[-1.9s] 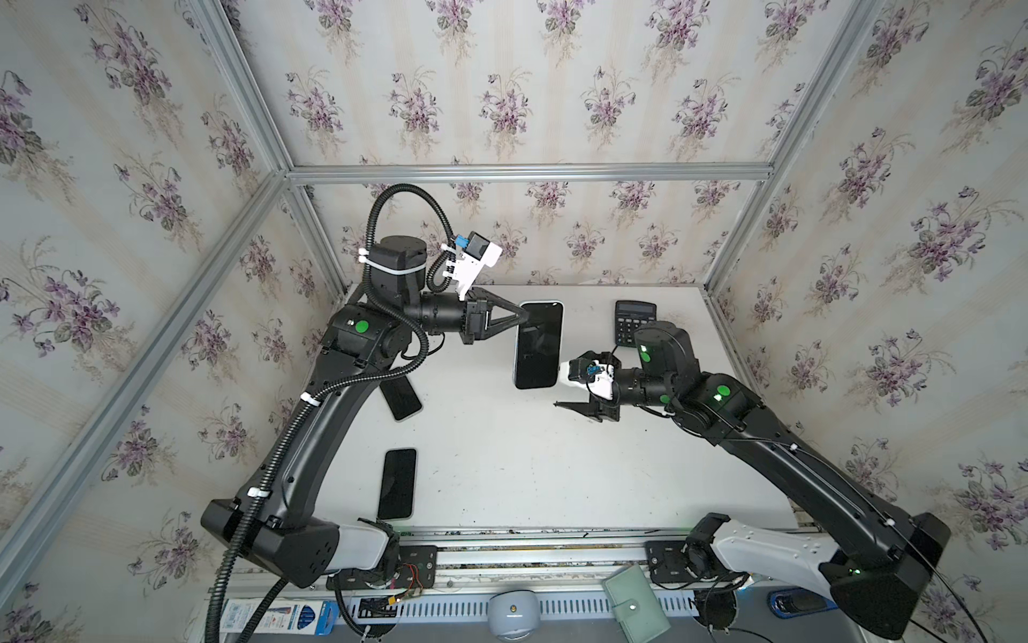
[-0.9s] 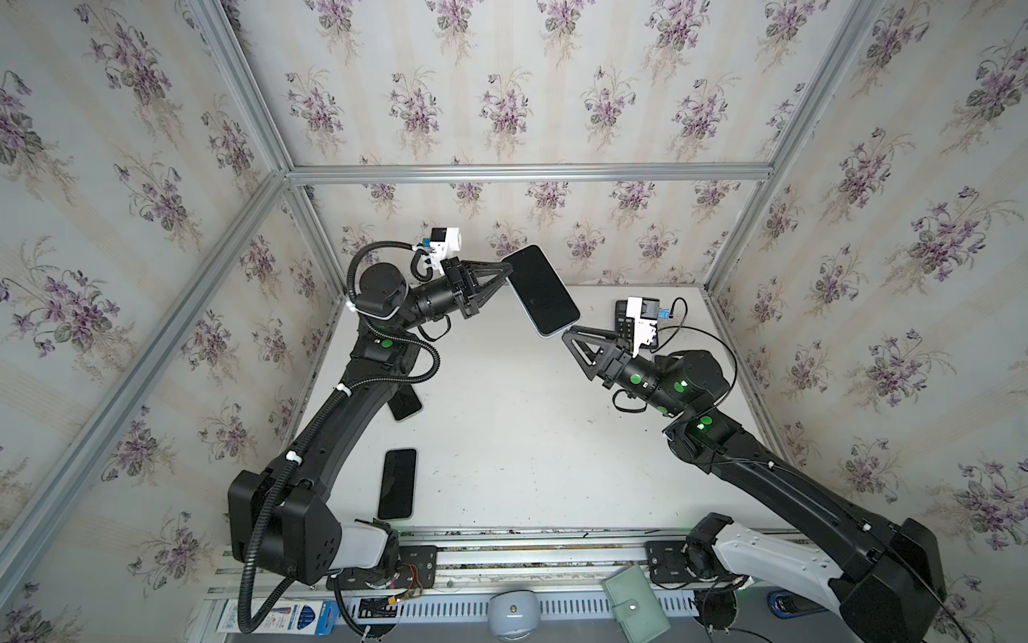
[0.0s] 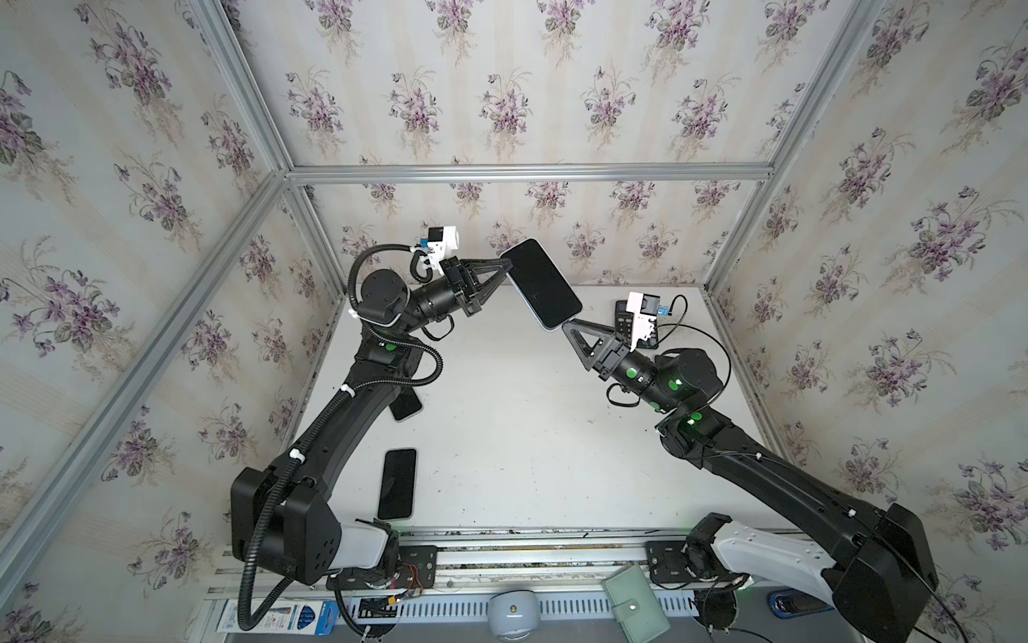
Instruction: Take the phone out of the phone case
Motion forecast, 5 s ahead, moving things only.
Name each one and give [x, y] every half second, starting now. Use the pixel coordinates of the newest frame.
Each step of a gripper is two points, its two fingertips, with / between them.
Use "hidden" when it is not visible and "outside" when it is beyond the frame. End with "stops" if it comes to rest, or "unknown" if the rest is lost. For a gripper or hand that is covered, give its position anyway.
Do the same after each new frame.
black smartphone: [541, 283] [546, 286] [548, 291] [550, 297] [551, 299] [553, 312] [556, 327] [557, 363] [572, 400] [580, 415] [583, 417]
light blue phone case: [541, 285] [545, 288] [547, 292] [550, 297] [551, 299] [553, 313] [556, 329] [557, 365] [572, 403] [580, 418] [584, 420]
robot's left gripper: [512, 267]/[512, 264] [515, 270]/[515, 267] [519, 278]/[518, 275] [522, 282]/[521, 280] [522, 285]/[521, 283] [526, 297]/[525, 295] [529, 308]/[529, 305] [537, 352]/[539, 336] [528, 360]/[543, 342] [553, 398]/[583, 409] [564, 414]/[594, 437]
robot's right gripper: [565, 325]/[569, 321] [567, 327]/[572, 326] [573, 331]/[576, 331] [574, 335]/[576, 336] [575, 333]/[577, 335] [575, 329]/[575, 331] [573, 347]/[573, 349] [575, 377]/[576, 378] [583, 407]/[584, 408] [590, 422]/[592, 424] [594, 427]/[595, 429]

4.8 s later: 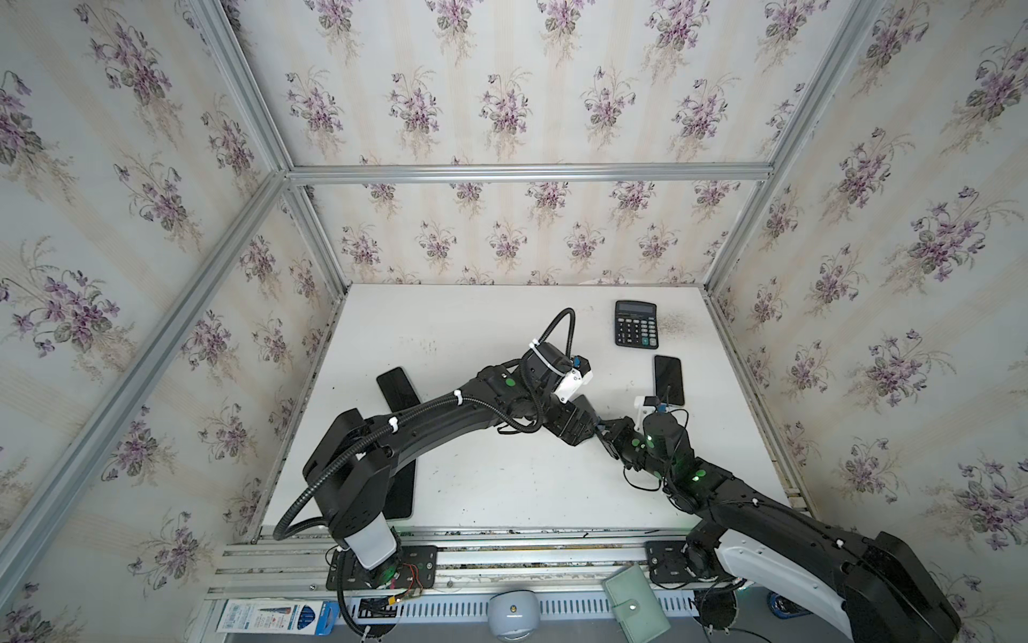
black smartphone: [583, 416] [583, 419] hidden hidden hidden hidden hidden [527, 419] [533, 422] [534, 422] [510, 423]
light blue phone case: [583, 420] [584, 421] [585, 421] [586, 421] [586, 420] [586, 420] [584, 422] [579, 420] [574, 420] [566, 419] [538, 419]
robot's left gripper: [563, 413]/[593, 434] [563, 415]/[592, 438] [573, 417]/[591, 432] [583, 425]/[588, 431] [578, 418]/[581, 422] [565, 411]/[567, 414] [530, 415]/[532, 417] [524, 435]/[525, 437] [528, 445]/[530, 451] [504, 416]/[530, 450] [438, 390]/[484, 402]
robot's right gripper: [592, 424]/[593, 426] [594, 427]/[595, 429] [595, 425]/[596, 427] [594, 424]/[595, 426] [595, 421]/[596, 423] [595, 421]/[596, 423] [599, 433]/[600, 435] [589, 432]/[590, 435] [586, 433]/[587, 435] [583, 439]/[585, 442] [546, 435]/[547, 437]

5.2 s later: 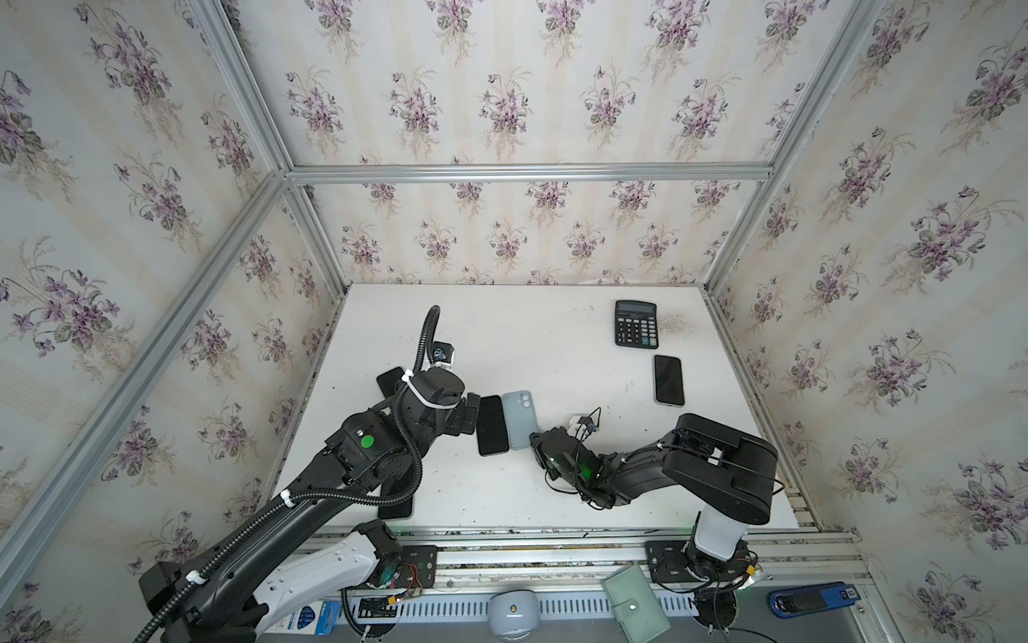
black smartphone in pale blue case: [668, 379] [668, 379] [668, 379] [668, 379] [668, 379] [668, 379] [668, 379] [664, 386] [636, 385] [602, 382] [575, 381]
robot's left gripper: [425, 387]/[472, 397] [424, 378]/[473, 387] [452, 355]/[500, 365] [476, 351]/[521, 362] [480, 348]/[526, 358] [493, 341]/[538, 351] [501, 341]/[545, 350] [512, 342]/[555, 346] [542, 347]/[579, 340] [553, 367]/[582, 358] [556, 370]/[573, 364]
robot's right gripper: [531, 437]/[532, 440] [527, 427]/[548, 457] [629, 393]/[663, 421] [651, 388]/[690, 396] [647, 382]/[684, 384] [650, 389]/[685, 391] [654, 389]/[683, 391] [651, 395]/[679, 397] [614, 392]/[641, 390] [573, 396]/[597, 387] [564, 402]/[588, 392]

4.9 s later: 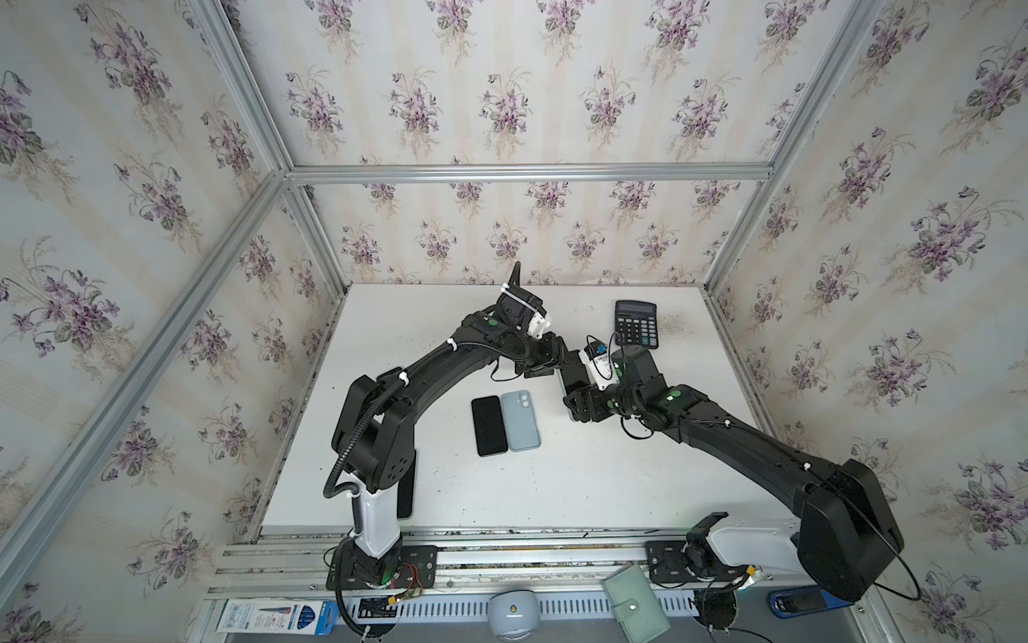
black smartphone in pale blue case: [577, 379] [569, 386] [554, 367] [538, 285] [540, 278] [538, 281] [538, 281] [538, 281] [543, 272] [549, 287] [525, 349]
robot's left gripper: [555, 371]/[574, 364] [563, 369]/[567, 368] [543, 344]/[546, 343] [513, 272]/[515, 268] [511, 272]/[511, 268] [510, 276]/[510, 272] [511, 280]/[510, 276] [511, 278]/[510, 274] [515, 267]/[514, 263] [525, 270]/[526, 269] [516, 327]/[518, 329]
robot's right gripper: [566, 401]/[590, 391] [558, 409]/[581, 398] [564, 394]/[597, 384] [572, 355]/[594, 368] [568, 315]/[576, 333] [567, 301]/[569, 314] [562, 302]/[562, 307] [562, 306]/[562, 307] [569, 300]/[570, 299] [601, 343]/[620, 321] [577, 395]/[579, 366]

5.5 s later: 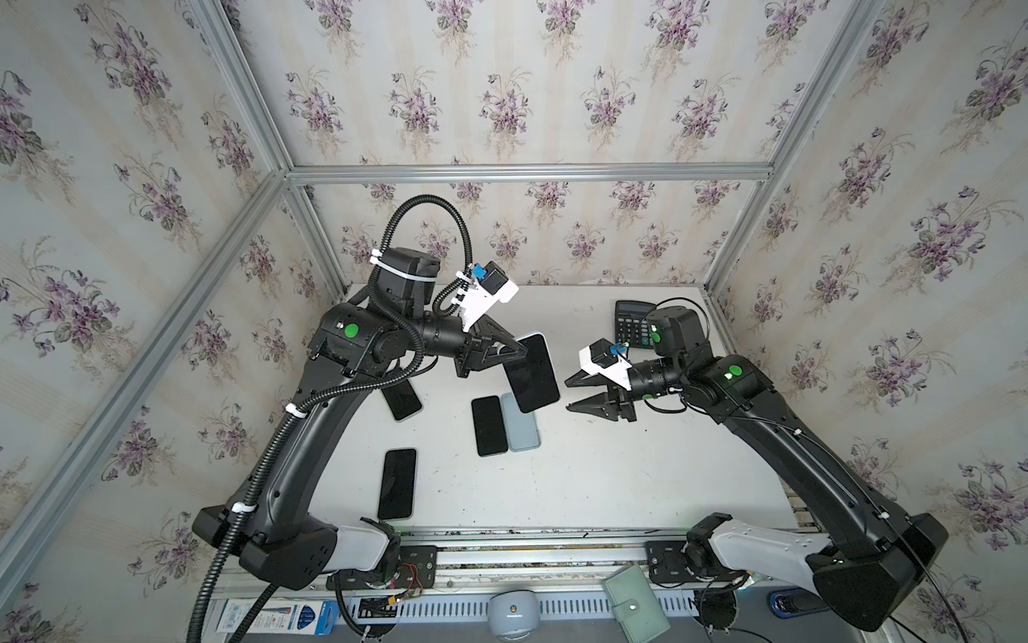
black smartphone in pale blue case: [530, 373] [531, 380] [532, 383] [533, 380] [533, 380] [533, 383] [534, 384] [537, 386] [538, 389] [542, 370] [549, 323]
robot's left gripper: [524, 348]/[526, 351] [526, 353]/[527, 356] [526, 357]/[528, 360] [531, 354]/[533, 357] [531, 356]/[532, 359] [530, 357]/[532, 361] [530, 358]/[531, 362] [543, 357]/[544, 361] [551, 358]/[552, 361] [544, 329]/[545, 330] [539, 292]/[539, 289]
robot's right gripper: [569, 407]/[567, 384] [559, 417]/[556, 399] [560, 418]/[559, 410] [562, 426]/[558, 414] [564, 417]/[561, 402] [563, 419]/[559, 403] [559, 416]/[557, 408] [555, 418]/[554, 412] [548, 410]/[547, 406] [561, 404]/[565, 384] [574, 381]/[585, 371]

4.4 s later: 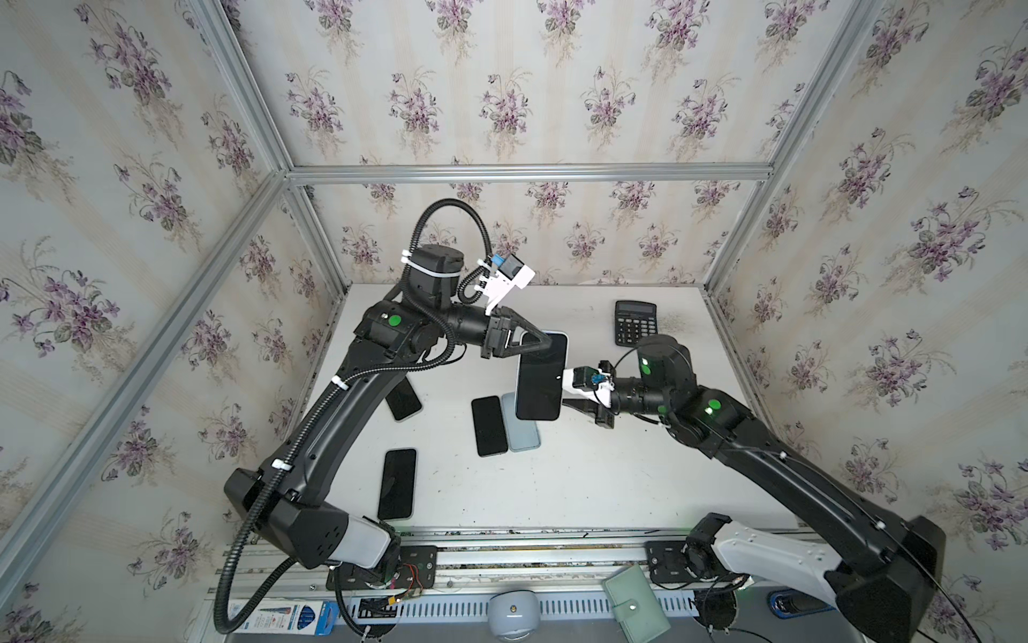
black smartphone in pale blue case: [541, 376] [548, 329] [549, 320] [548, 317] [548, 315] [548, 314] [549, 315] [548, 323] [556, 351] [570, 383] [580, 400]
robot's left gripper: [549, 340]/[550, 342] [539, 294]/[539, 292] [538, 288]/[538, 285] [538, 286]/[538, 284] [537, 282]/[536, 280] [536, 283]/[535, 280] [537, 281]/[537, 279] [539, 287]/[538, 285] [538, 332]/[540, 317] [532, 333]/[549, 315] [544, 385]/[577, 403]
robot's right gripper: [553, 400]/[555, 385] [580, 383]/[591, 372] [561, 366]/[567, 356] [563, 365]/[569, 356] [564, 364]/[569, 354] [562, 360]/[567, 352] [564, 353]/[569, 348] [568, 348]/[569, 347] [574, 373]/[575, 373] [592, 403]/[593, 404] [595, 415]/[596, 417]

